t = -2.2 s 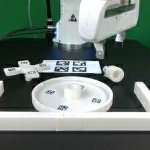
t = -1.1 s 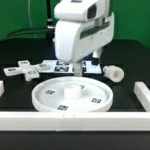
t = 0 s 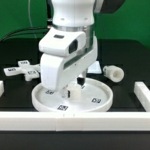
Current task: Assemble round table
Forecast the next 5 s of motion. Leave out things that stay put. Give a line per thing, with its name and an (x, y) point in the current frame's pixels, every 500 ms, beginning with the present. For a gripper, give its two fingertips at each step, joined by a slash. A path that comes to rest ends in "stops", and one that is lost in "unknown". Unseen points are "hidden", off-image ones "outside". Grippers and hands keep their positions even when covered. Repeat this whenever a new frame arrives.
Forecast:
white round tabletop: (72, 95) (74, 95) (75, 95) (82, 96) (94, 97) (100, 98) stops
gripper: (66, 98)/(79, 86) (66, 99)/(77, 88) (68, 97)/(76, 90) (79, 99)/(86, 92) (95, 101)/(101, 93) (96, 101)/(101, 93) (94, 96)/(103, 84) (96, 74)/(114, 68) (114, 73)/(132, 67) (105, 71)/(126, 67) (102, 71)/(124, 68)

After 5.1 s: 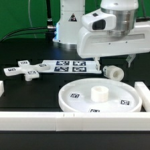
white cylindrical table leg: (113, 74) (113, 74) (113, 74) (113, 73) (112, 73) (112, 69) (113, 60) (114, 55) (113, 53) (106, 58) (101, 63)
gripper: (103, 69)/(125, 67) (103, 65)/(125, 65) (103, 69)/(125, 68) (103, 75)/(125, 74) (105, 76)/(121, 76) (107, 74)/(121, 73) (105, 60)/(120, 57) (106, 62)/(121, 58) (108, 54)/(124, 51) (101, 57)/(117, 54) (94, 60)/(110, 59)

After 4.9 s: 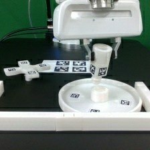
white round tabletop: (100, 98) (100, 98) (100, 98) (100, 98) (99, 97) (96, 97) (94, 97) stops
white cylindrical table leg: (100, 63) (102, 66) (103, 68) (105, 70) (103, 73) (99, 75) (97, 76) stops
gripper: (94, 60)/(110, 58) (95, 63)/(111, 61) (97, 65)/(113, 63) (99, 67)/(115, 65) (96, 71)/(112, 69) (89, 73)/(105, 71) (85, 73)/(110, 70) (84, 59)/(110, 56) (83, 61)/(109, 58) (91, 61)/(116, 56) (88, 66)/(113, 60)

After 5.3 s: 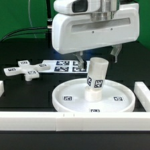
white round tabletop: (94, 97) (94, 97) (96, 97) (98, 98) (100, 98) stops
white cylindrical table leg: (97, 76) (96, 76) (97, 76) (99, 76) (100, 76) stops
gripper: (85, 69)/(109, 63) (89, 68)/(106, 64) (89, 68)/(106, 65) (91, 67)/(109, 66) (94, 66)/(108, 67) (99, 65)/(107, 69) (98, 64)/(110, 71) (92, 66)/(115, 69) (91, 67)/(119, 66) (94, 69)/(121, 64) (94, 71)/(116, 64)

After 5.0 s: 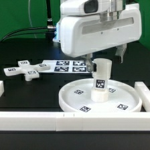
gripper: (94, 71)/(116, 64) (97, 73)/(109, 65) (99, 74)/(103, 65) (100, 73)/(102, 67) (96, 72)/(104, 67) (94, 72)/(108, 68) (91, 71)/(109, 69) (91, 70)/(108, 71) (93, 69)/(106, 71) (100, 68)/(105, 73) (101, 67)/(107, 74)

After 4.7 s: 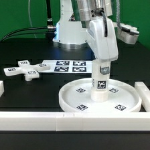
gripper: (102, 68)/(105, 73) (100, 67)/(111, 74) (94, 69)/(116, 72) (90, 70)/(118, 70) (92, 72)/(119, 68) (97, 73)/(117, 66) (98, 75)/(110, 67) (101, 77)/(103, 68) (107, 78)/(98, 69) (104, 77)/(97, 71) (103, 77)/(97, 71)

